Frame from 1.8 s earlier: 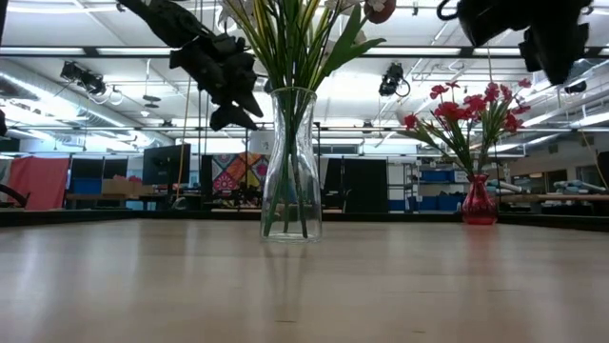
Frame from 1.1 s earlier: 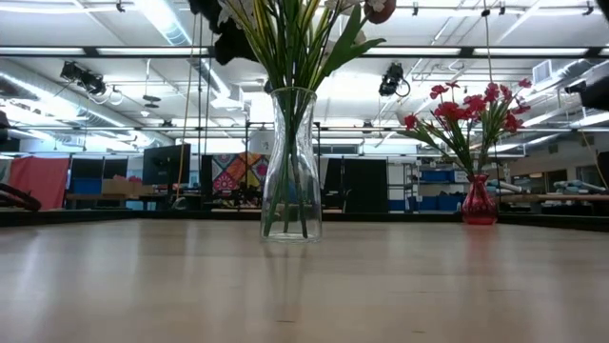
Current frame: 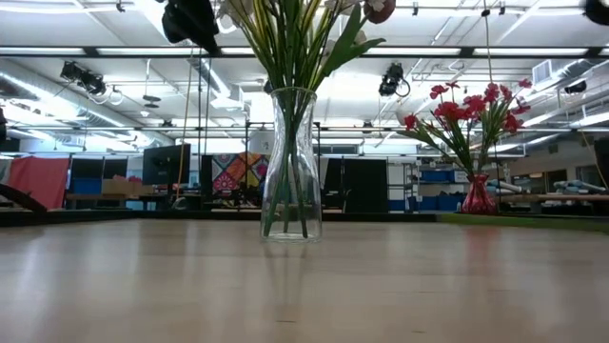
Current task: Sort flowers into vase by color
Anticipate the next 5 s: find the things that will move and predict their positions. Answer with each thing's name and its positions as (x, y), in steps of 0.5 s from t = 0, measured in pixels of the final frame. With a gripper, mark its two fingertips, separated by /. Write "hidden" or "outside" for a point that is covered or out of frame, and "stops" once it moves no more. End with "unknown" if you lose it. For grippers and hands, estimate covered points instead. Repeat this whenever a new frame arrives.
white tulip with green stem: (557, 221) hidden (449, 40) (431, 36) (402, 29) (372, 22) (364, 22) (361, 23) (352, 18) (335, 15) (336, 16)
robot's left gripper: (214, 54)/(215, 37) (224, 30)/(224, 19) (237, 40)/(236, 38) (290, 43)/(288, 48) (318, 32)/(316, 41) (328, 32)/(328, 40) (321, 43)/(321, 44) (303, 40)/(303, 40) (315, 33)/(315, 33) (318, 37)/(318, 37) (308, 55)/(311, 49)
robot's right gripper: outside outside (452, 87)/(455, 90) (371, 41)/(371, 43) (349, 23)/(348, 25) outside (326, 14)/(324, 25) outside/(356, 10) (325, 6)/(327, 22) (303, 1)/(303, 13) (323, 38)/(324, 39)

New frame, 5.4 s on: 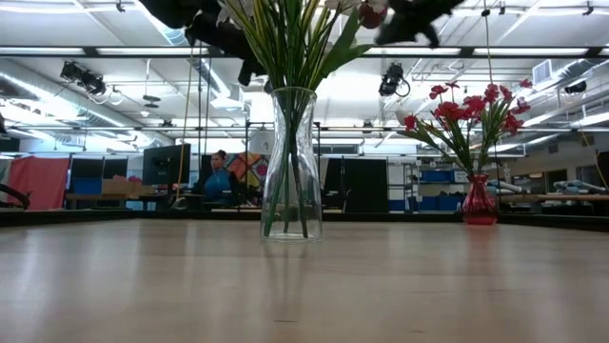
white tulip with green stem: (379, 27) (455, 70) (475, 88) (477, 100) (475, 126) (473, 155) (467, 151) stops
robot's left gripper: (291, 71)/(295, 65) (287, 75)/(291, 69) (286, 75)/(291, 68) (286, 75)/(291, 69) (286, 75)/(291, 69) (281, 81)/(286, 74) (259, 78)/(263, 71) (250, 50)/(251, 48) outside (200, 21)/(200, 21) (201, 60)/(201, 60)
robot's right gripper: (374, 43)/(375, 43) (459, 66)/(460, 66) (471, 75)/(472, 75) (471, 87)/(472, 87) (475, 102)/(479, 102) (472, 124)/(482, 126) (465, 104)/(476, 110) (400, 15)/(400, 16) outside (495, 17)/(495, 17) (507, 25)/(507, 25)

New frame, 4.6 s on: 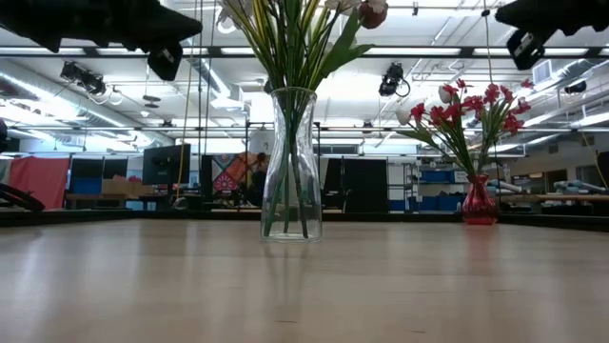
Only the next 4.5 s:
robot's left gripper: (200, 26)/(200, 25) (202, 35)/(202, 35) (162, 53)/(162, 53) (150, 75)/(150, 75) (151, 88)/(151, 88) stops
robot's right gripper: (497, 17)/(497, 17) (508, 25)/(508, 25) (503, 26)/(503, 26) (491, 56)/(491, 56) (492, 74)/(492, 74) (499, 71)/(494, 76) stops

